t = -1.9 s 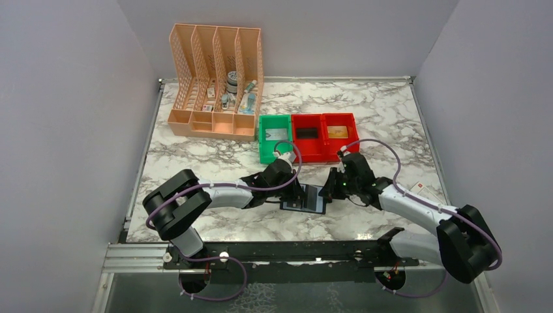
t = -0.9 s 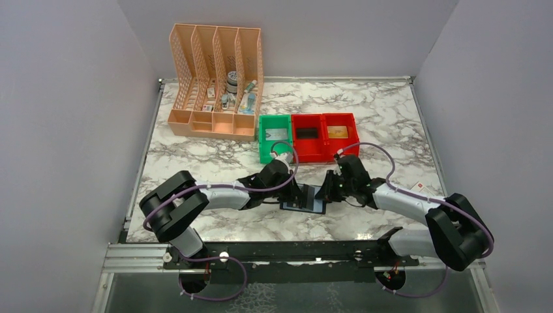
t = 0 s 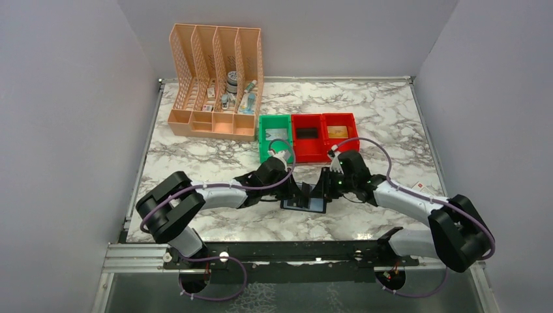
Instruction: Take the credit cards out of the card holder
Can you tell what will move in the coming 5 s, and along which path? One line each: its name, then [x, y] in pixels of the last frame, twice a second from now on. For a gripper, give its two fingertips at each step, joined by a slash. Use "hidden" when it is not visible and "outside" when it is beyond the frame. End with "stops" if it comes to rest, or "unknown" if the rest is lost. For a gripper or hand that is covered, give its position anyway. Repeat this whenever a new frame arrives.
black credit card: [303, 195] [307, 197] [307, 197] [302, 194] [290, 181] [285, 183] [281, 179] [289, 173] [295, 172] stops
robot's left gripper: [302, 194]/[303, 194] [305, 197]/[305, 197] [306, 197]/[307, 197] [303, 195]/[303, 195] [289, 182]/[289, 182] [283, 185]/[283, 185] [280, 181]/[280, 181] [286, 175]/[286, 175] [290, 174]/[291, 174] stops
robot's right gripper: [310, 195]/[313, 195] [313, 196]/[316, 197] [313, 196]/[315, 196] [314, 194]/[316, 194] [306, 192]/[308, 192] [308, 191]/[311, 192] [308, 174]/[320, 175] [300, 173]/[306, 174] [298, 172]/[299, 173] stops

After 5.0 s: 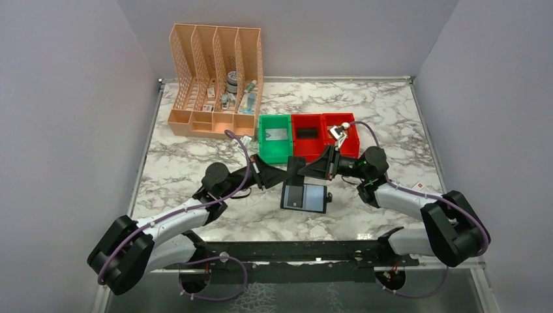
black credit card: [296, 171] [296, 171] [301, 162] [311, 148] hidden hidden hidden hidden hidden hidden hidden
robot's left gripper: [292, 173]/[292, 173] [291, 174]/[291, 174] [285, 176]/[291, 177] [264, 167]/[283, 167] [224, 158]/[250, 158] [211, 161]/[237, 160] stops
robot's right gripper: [298, 171]/[298, 171] [299, 172]/[299, 172] [303, 164]/[303, 164] [313, 151]/[314, 151] [317, 133]/[317, 133] [311, 132]/[312, 131] [310, 130]/[310, 129] [306, 128]/[307, 127] [304, 129]/[304, 128] [303, 137]/[303, 130] [302, 139]/[303, 129]

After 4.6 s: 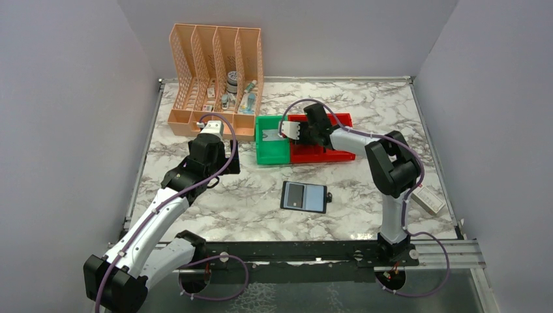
robot's left gripper: [210, 160]/[236, 160] [210, 160]/[236, 160] [210, 160]/[236, 160] [220, 161]/[245, 162] [255, 175]/[271, 175] [276, 188]/[289, 189] [284, 191]/[291, 191] [288, 195]/[291, 196] stops
robot's right gripper: [303, 138]/[304, 130] [302, 138]/[303, 129] [302, 131]/[311, 123] [301, 175]/[311, 176] [300, 185]/[305, 186] [300, 195]/[303, 196] stops

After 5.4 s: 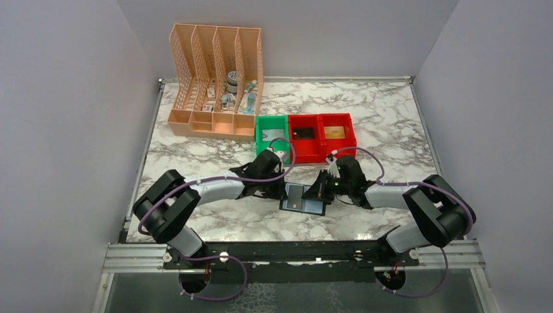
robot's left gripper: [287, 197]/[287, 197] [286, 197]/[286, 197] [293, 194]/[295, 195] [292, 199]/[293, 199] [291, 198]/[291, 198] [291, 198]/[291, 198] [290, 198]/[291, 198] [291, 194]/[294, 195] [297, 198]/[300, 199] stops

